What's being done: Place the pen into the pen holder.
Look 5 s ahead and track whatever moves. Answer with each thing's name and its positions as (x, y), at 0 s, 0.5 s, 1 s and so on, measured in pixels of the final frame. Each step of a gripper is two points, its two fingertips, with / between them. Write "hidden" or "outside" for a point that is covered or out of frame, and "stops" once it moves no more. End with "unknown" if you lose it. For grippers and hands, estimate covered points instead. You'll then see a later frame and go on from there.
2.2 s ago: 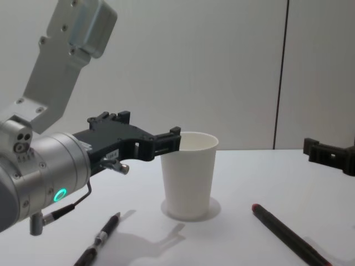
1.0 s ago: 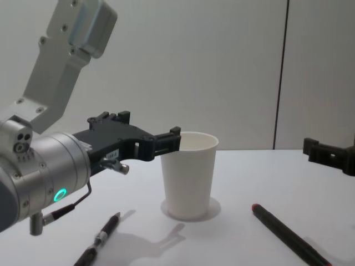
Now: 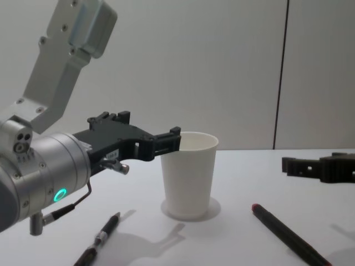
black marker with red ends: (293, 238) (293, 238) (293, 238) (293, 238) (293, 238) (290, 239) (284, 238) (283, 213) (277, 175) (268, 134) (251, 90)
right gripper: (286, 165)/(336, 160) (273, 180)/(322, 174) (261, 196)/(308, 188) (247, 208)/(294, 198) (240, 214)/(278, 205) (243, 213)/(261, 208) (246, 209)/(255, 206) (247, 185)/(256, 182) (242, 145)/(253, 142) (234, 101)/(247, 97) (219, 54)/(232, 48)

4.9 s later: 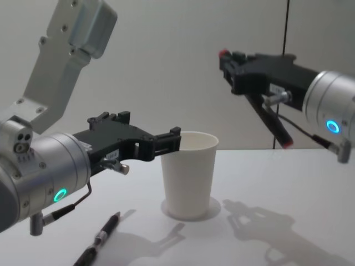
black marker with red ends: (256, 99) (232, 58) (203, 43) (184, 55) (174, 69) (171, 156) (168, 161) (168, 164) stops
white paper cup: (189, 175) (189, 175) (189, 175) (189, 175) (189, 175) (183, 174) (180, 176) stops
right gripper: (223, 64)/(236, 58) (200, 20)/(214, 14) (171, 4)/(185, 1) (155, 15)/(168, 9) (145, 33)/(158, 27) (134, 43)/(158, 33) (127, 48)/(163, 32) (128, 47)/(169, 29) (150, 41)/(193, 25) (190, 39)/(238, 25) (248, 50)/(302, 38)

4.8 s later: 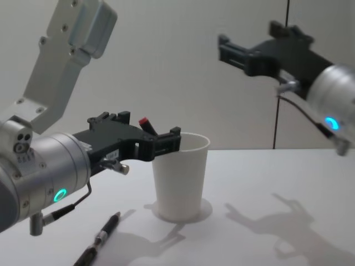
left gripper: (125, 117)/(176, 134) (125, 117)/(176, 134) (120, 121)/(171, 137) (115, 125)/(165, 141) (104, 147)/(154, 161) (91, 174)/(140, 186) (79, 201)/(127, 211) (72, 222)/(120, 233) (67, 239)/(114, 250) (73, 247)/(107, 255) (77, 250)/(103, 255)
right gripper: (222, 43)/(273, 29) (286, 62)/(345, 51) (302, 67)/(350, 57) (318, 73)/(354, 64) (322, 74)/(354, 65) stops

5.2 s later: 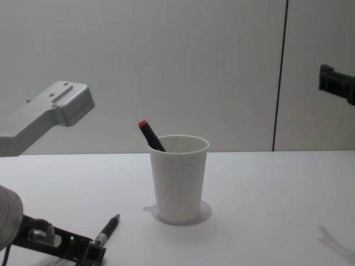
black and silver ballpoint pen: (96, 245) (90, 246) (85, 245) (78, 220) (70, 189) (66, 158) (66, 128) (86, 115) (116, 105) (137, 84) (150, 66)
left gripper: (79, 250)/(101, 255) (83, 250)/(93, 253) (77, 249)/(85, 252) (71, 224)/(78, 228) (65, 194)/(72, 197) (60, 164)/(68, 167) (58, 134)/(67, 138) (75, 121)/(86, 124) (104, 112)/(115, 115) (124, 94)/(135, 97) (135, 78)/(146, 81)

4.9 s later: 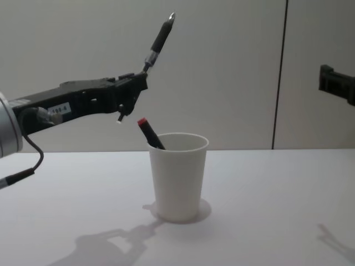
black and silver ballpoint pen: (146, 68) (163, 60) (168, 59) (173, 59) (176, 59) stops
left gripper: (133, 79)/(143, 82) (146, 74)/(157, 77) (150, 75)/(161, 79) (154, 76)/(165, 80) stops
right gripper: (324, 74)/(354, 65) (324, 74)/(354, 65) (318, 73)/(354, 64) (311, 72)/(354, 63) (298, 69)/(351, 61) (277, 56)/(328, 53) (264, 27)/(304, 40) (239, 17)/(273, 40) (209, 13)/(240, 43) (180, 8)/(206, 45) (168, 13)/(189, 41)

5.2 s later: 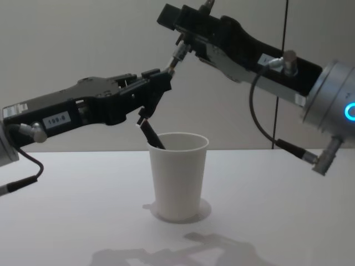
black and silver ballpoint pen: (176, 59) (175, 59) (174, 57) (174, 55) (174, 53) (176, 52) (191, 53) (209, 54) (221, 56) (224, 62) (207, 73)
left gripper: (156, 76)/(167, 81) (157, 76)/(168, 81) (157, 76)/(170, 82) (156, 76)/(172, 83) (152, 75)/(179, 85) (149, 74)/(182, 86) stops
right gripper: (163, 15)/(181, 40) (170, 24)/(177, 33) (169, 22)/(176, 31) (169, 19)/(176, 29) (169, 16)/(176, 26) (171, 15)/(178, 24) (183, 19)/(191, 27) (199, 24)/(208, 30) (209, 31)/(219, 34) (210, 40)/(221, 41) (194, 54)/(205, 53)

